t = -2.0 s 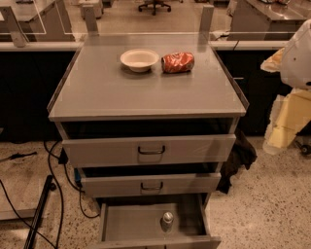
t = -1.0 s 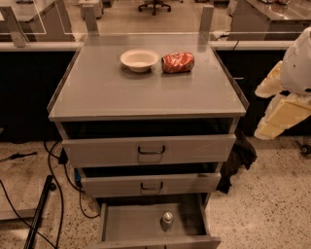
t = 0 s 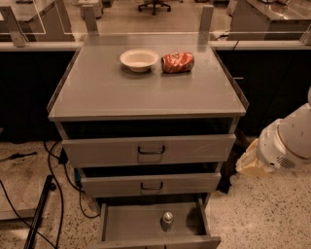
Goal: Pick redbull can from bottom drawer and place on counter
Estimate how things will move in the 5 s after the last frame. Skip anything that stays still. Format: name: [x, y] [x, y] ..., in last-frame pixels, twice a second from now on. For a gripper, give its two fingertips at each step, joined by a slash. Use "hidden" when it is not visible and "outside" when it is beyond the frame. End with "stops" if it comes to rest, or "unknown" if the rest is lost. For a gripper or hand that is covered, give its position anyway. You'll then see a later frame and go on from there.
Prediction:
robot gripper: [238, 171]/[237, 164] [237, 175]/[236, 169] [234, 186]/[232, 179] [223, 204]/[220, 198] [214, 213]/[213, 209] [207, 217]/[206, 212] [200, 220]/[199, 215] [191, 224]/[191, 219] [190, 223]/[189, 219] [188, 223]/[188, 219] [185, 223]/[184, 218]

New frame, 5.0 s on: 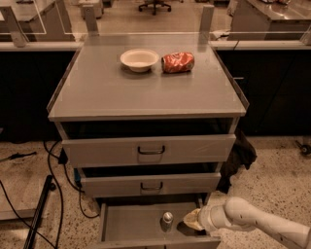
silver redbull can: [167, 222] [167, 222] [167, 222] [167, 222] [167, 222] [167, 222] [167, 222] [166, 222] [165, 222] [165, 220] [164, 213]
robot gripper: [185, 223]/[184, 218] [182, 222]/[182, 218] [179, 221]/[179, 218] [175, 229]/[179, 213] [170, 230]/[175, 211] [166, 230]/[171, 211] [162, 230]/[168, 211] [162, 227]/[166, 212] [161, 226]/[165, 212] [160, 223]/[164, 209] [159, 216]/[163, 202]

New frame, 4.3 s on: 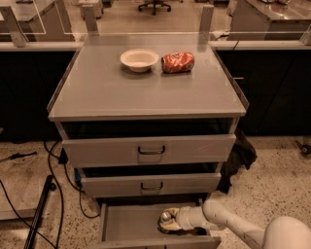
silver redbull can: [165, 222] [164, 215] [164, 209] [164, 204] [166, 201] [169, 190] [170, 183] [169, 178] [169, 163] [166, 145] [164, 126]
robot gripper: [160, 225]/[164, 212] [159, 218]/[163, 204] [158, 212]/[162, 197] [157, 207]/[161, 192] [159, 203]/[163, 188] [161, 191]/[166, 175] [161, 183]/[167, 167] [160, 178]/[166, 162] [160, 162]/[167, 146] [157, 141]/[166, 126] [155, 121]/[165, 105]

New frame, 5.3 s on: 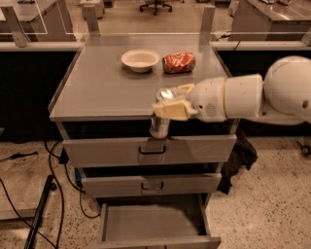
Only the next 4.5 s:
silver redbull can: [162, 113] [159, 100] [155, 87] [153, 79] [154, 81] [154, 84] [154, 85] stops
robot gripper: [153, 107]/[164, 91] [149, 93]/[159, 79] [144, 79]/[153, 67] [142, 70]/[150, 60] [142, 72]/[150, 62] [143, 74]/[151, 65] [143, 76]/[151, 66] [143, 77]/[151, 67] [141, 78]/[152, 67] [137, 85]/[156, 64]

